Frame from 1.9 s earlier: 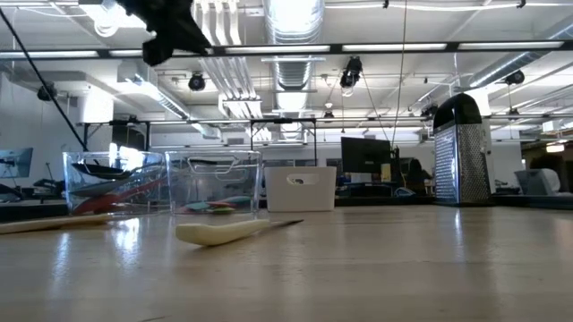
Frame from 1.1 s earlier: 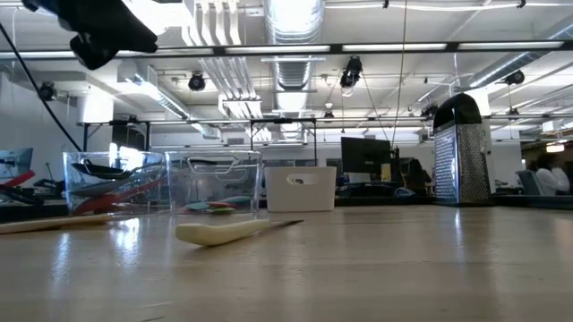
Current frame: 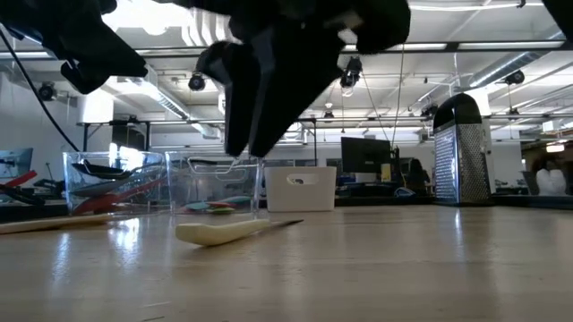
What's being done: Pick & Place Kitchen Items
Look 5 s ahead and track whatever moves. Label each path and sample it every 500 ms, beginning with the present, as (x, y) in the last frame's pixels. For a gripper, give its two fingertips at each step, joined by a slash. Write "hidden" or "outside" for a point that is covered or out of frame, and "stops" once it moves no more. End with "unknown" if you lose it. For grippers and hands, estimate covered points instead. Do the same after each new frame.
knife with cream handle: (233, 231) (245, 230) (257, 230) (269, 218) (280, 156) (292, 95) (302, 86) (269, 84) (285, 110) (295, 148) (295, 163)
robot's left gripper: (144, 69)/(143, 62) (141, 66)/(138, 57) (141, 66)/(138, 57) (141, 66)/(138, 57) (140, 72)/(137, 63) (139, 77)/(137, 69) (146, 76)/(144, 71) (151, 74)/(150, 72) (153, 72)/(152, 71) stops
robot's right gripper: (259, 151)/(238, 151) (242, 208)/(218, 201) (249, 257)/(226, 245) (232, 254)/(226, 251) (233, 208)/(228, 209) (235, 75)/(234, 79) (252, 72)/(254, 75) (248, 65)/(250, 68) (269, 92)/(271, 94) (278, 127)/(281, 129) (281, 138)/(283, 140)

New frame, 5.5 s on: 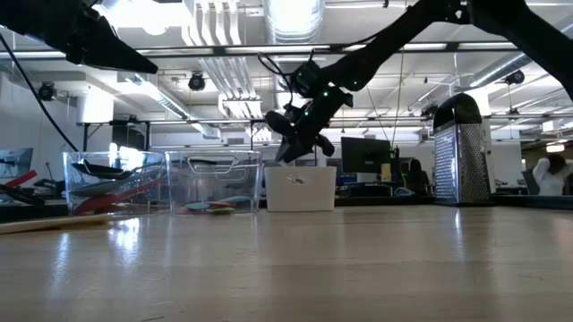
robot's left gripper: (156, 67)/(155, 66) (156, 67)/(155, 66) (156, 67)/(155, 66) (156, 66)/(156, 65) (156, 67)/(156, 65) (115, 83)/(110, 75) (19, 103)/(19, 93) outside outside outside outside/(4, 250)
robot's right gripper: (277, 158)/(280, 159) (277, 167)/(279, 168) (267, 154)/(279, 159) (262, 96)/(273, 103) (293, 33)/(300, 40) (349, 18)/(354, 24) (374, 66)/(377, 67) (384, 84)/(386, 83) (380, 85)/(383, 83) (377, 84)/(379, 82) (373, 83)/(375, 81)

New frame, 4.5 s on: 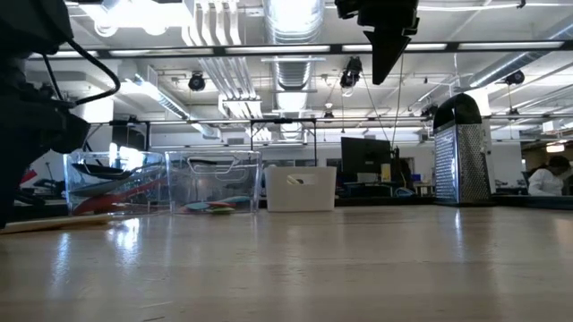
wooden slotted spoon: (43, 224) (43, 224) (46, 224) (48, 223) (49, 222) (59, 220) (80, 219) (93, 222) stops
robot's left gripper: outside outside/(4, 250) (11, 242)/(32, 244) (18, 237)/(33, 242) (13, 239)/(23, 249) (15, 237)/(20, 243) (85, 205)/(87, 206) (97, 206)/(97, 206) (77, 211)/(80, 213) (46, 249)/(52, 260) (58, 244)/(61, 255)

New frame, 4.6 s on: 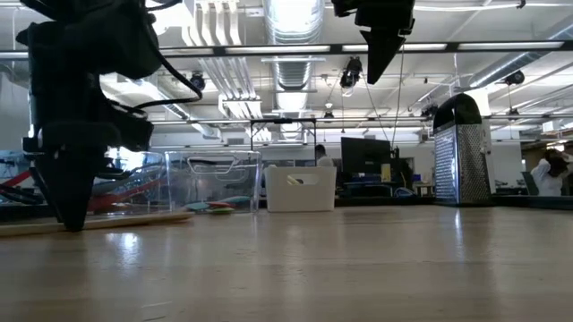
wooden slotted spoon: (93, 224) (95, 224) (98, 224) (98, 224) (104, 211) (114, 201) (131, 165) (175, 113) (201, 72) (208, 57) (207, 58)
robot's left gripper: (43, 251)/(47, 265) (57, 247)/(59, 257) (54, 255)/(55, 259) (71, 234)/(72, 237) (86, 212)/(88, 212) (109, 204)/(110, 203) (156, 155)/(159, 153) (192, 101)/(196, 98) (214, 37)/(217, 32) (209, 48)/(214, 45) (209, 49)/(213, 46)
robot's right gripper: (371, 83)/(374, 81) (372, 83)/(374, 81) (372, 83)/(374, 81) (372, 83)/(374, 81) (372, 83)/(374, 81) (359, 76)/(361, 75) (307, 48)/(316, 53) (281, 39)/(290, 51) (256, 32)/(266, 46) outside/(258, 8) outside/(249, 10)

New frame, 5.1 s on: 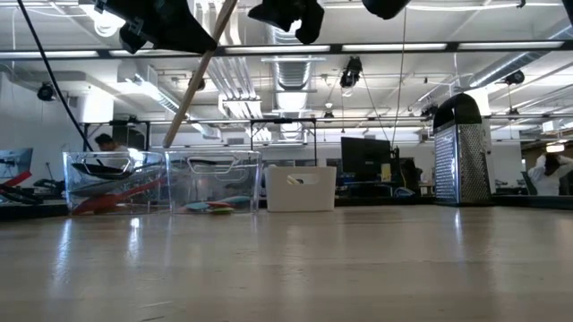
wooden slotted spoon: (207, 58) (228, 46) (250, 33) (270, 21) (284, 11) (299, 11) (300, 10) (290, 10) (273, 10) (270, 9) (278, 5)
robot's left gripper: (209, 49)/(213, 46) (210, 50)/(214, 47) (211, 48)/(213, 47) (197, 24)/(199, 18) outside (256, 61)/(256, 39) (291, 54)/(290, 34) (304, 43)/(304, 22) (306, 55)/(308, 35) (306, 53)/(308, 33) (312, 20)/(312, 14)
robot's right gripper: outside/(250, 12) outside/(235, 9) (225, 5)/(225, 5) outside outside outside outside outside outside outside outside

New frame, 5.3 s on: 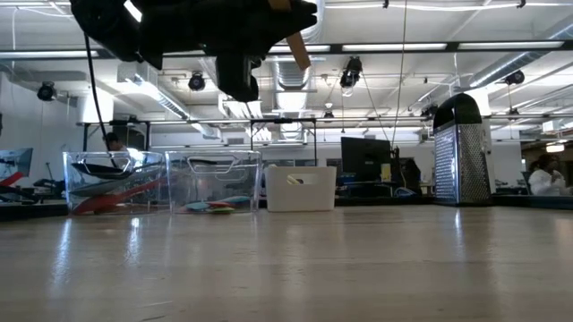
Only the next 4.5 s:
wooden slotted spoon: (281, 5) (280, 5) (277, 4) hidden (218, 20) (186, 52) (162, 88) (155, 121) (148, 155) (144, 169)
robot's left gripper: (312, 20)/(312, 13) outside outside outside outside (199, 33)/(200, 32) (184, 56)/(185, 56) (188, 96)/(189, 96) (181, 136)/(182, 136) (179, 154)/(180, 155)
robot's right gripper: outside outside outside outside outside (377, 5)/(379, 9) (370, 17)/(375, 18) (376, 36)/(381, 35) (391, 59)/(395, 56) (390, 59)/(394, 55)

